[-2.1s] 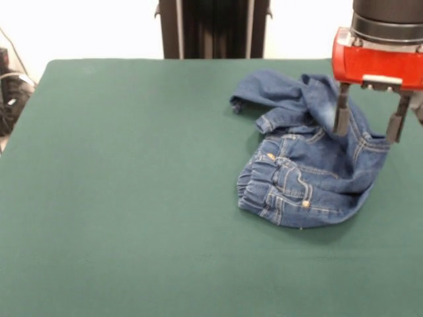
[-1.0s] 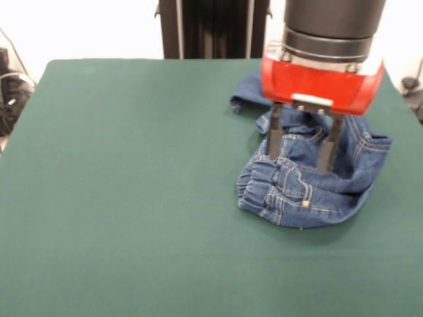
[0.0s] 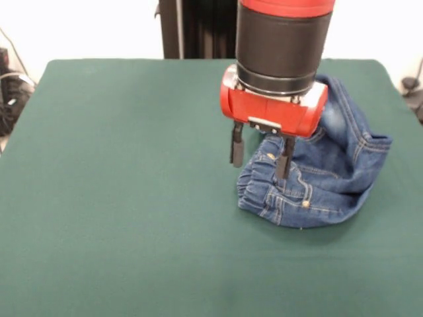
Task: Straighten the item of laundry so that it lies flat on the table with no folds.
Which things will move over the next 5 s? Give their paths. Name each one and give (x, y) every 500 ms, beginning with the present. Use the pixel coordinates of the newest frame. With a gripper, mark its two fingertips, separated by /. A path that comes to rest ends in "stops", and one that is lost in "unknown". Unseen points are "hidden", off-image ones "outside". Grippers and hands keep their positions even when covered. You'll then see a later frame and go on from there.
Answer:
blue denim jeans: (311, 152) (311, 152) (311, 152) (311, 153) (308, 156) (302, 160) (296, 160) (276, 162) (252, 165) (247, 167) (244, 167)
gripper: (275, 178)/(242, 167) (292, 187)/(261, 178) (300, 184)/(271, 175) (306, 182)/(278, 174) (285, 202)/(258, 193) (264, 203)/(260, 202) (255, 197)/(255, 197) (238, 162)/(238, 162) (207, 145)/(207, 145) (209, 148)/(209, 148) (209, 149)/(209, 149)

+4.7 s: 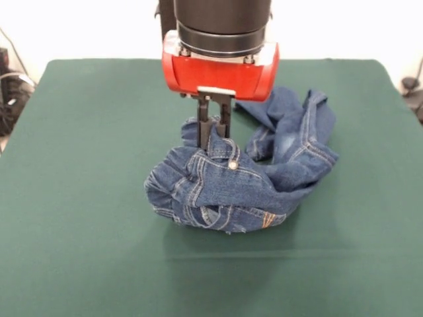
blue denim jeans: (249, 168) (241, 166) (209, 165) (201, 164) (191, 162) (173, 155) (159, 150) (165, 179) (184, 224) stops
gripper: (210, 148)/(210, 148) (207, 149)/(207, 149) (168, 142)/(168, 142) (149, 134)/(149, 134) (143, 135)/(143, 135) (111, 124)/(111, 124) (96, 100)/(96, 100) (91, 92)/(83, 92) (106, 87)/(60, 86) (112, 77)/(64, 76) (167, 81)/(120, 81)

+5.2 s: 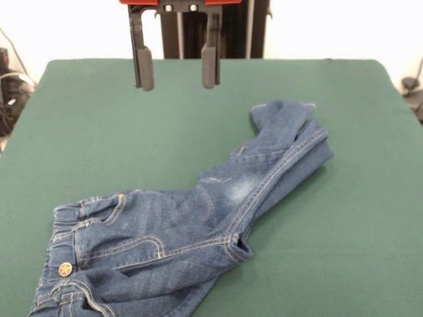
gripper: (204, 86)/(157, 87) (192, 108)/(141, 108) (174, 120)/(124, 118) (181, 116)/(132, 115) (150, 92)/(100, 92) (148, 96)/(101, 94) (199, 96)/(155, 90) (202, 83)/(164, 74) (135, 90)/(113, 76) (122, 100)/(110, 79) (123, 102)/(115, 80)

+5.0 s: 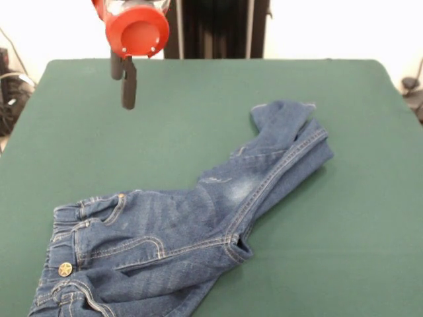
gripper: (123, 102)/(115, 80) (131, 63)/(124, 44) (165, 76)/(156, 59) (184, 112)/(174, 93) (189, 143)/(180, 122) (183, 168)/(175, 146) (167, 189)/(160, 167) (127, 213)/(123, 189) (129, 215)/(124, 191) (138, 207)/(133, 184) (136, 211)/(132, 189)

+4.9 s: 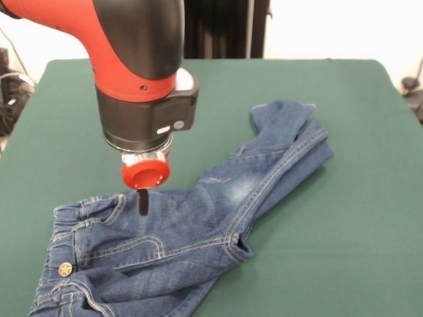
blue denim jeans: (184, 225) (184, 225) (184, 225) (184, 224) (183, 223) (182, 222) (182, 221) (182, 221) (181, 221) (178, 217) (174, 215)
gripper: (139, 208)/(134, 186) (121, 230)/(117, 208) (102, 241)/(100, 221) (112, 236)/(110, 215) (116, 231)/(114, 210) (116, 231)/(114, 211) (115, 224)/(115, 224) (116, 225)/(116, 225) (116, 224)/(116, 224) (116, 207)/(116, 207) (116, 192)/(116, 192)

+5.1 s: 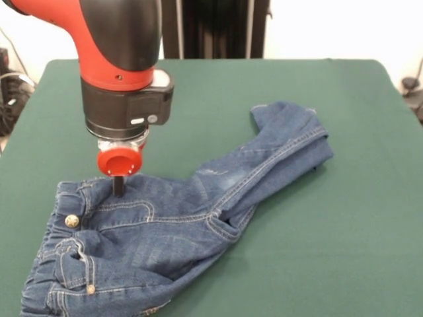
blue denim jeans: (173, 214) (169, 210) (164, 205) (161, 200) (161, 197) (158, 193) (150, 187) (140, 182) (135, 178) stops
gripper: (115, 189)/(115, 189) (109, 183)/(109, 183) (104, 175)/(104, 175) (101, 165)/(101, 165) (103, 161)/(103, 161) (98, 157)/(98, 157) (75, 147)/(75, 147) (50, 132)/(50, 132) (48, 125)/(48, 125) (54, 129)/(54, 129) (52, 131)/(53, 126)

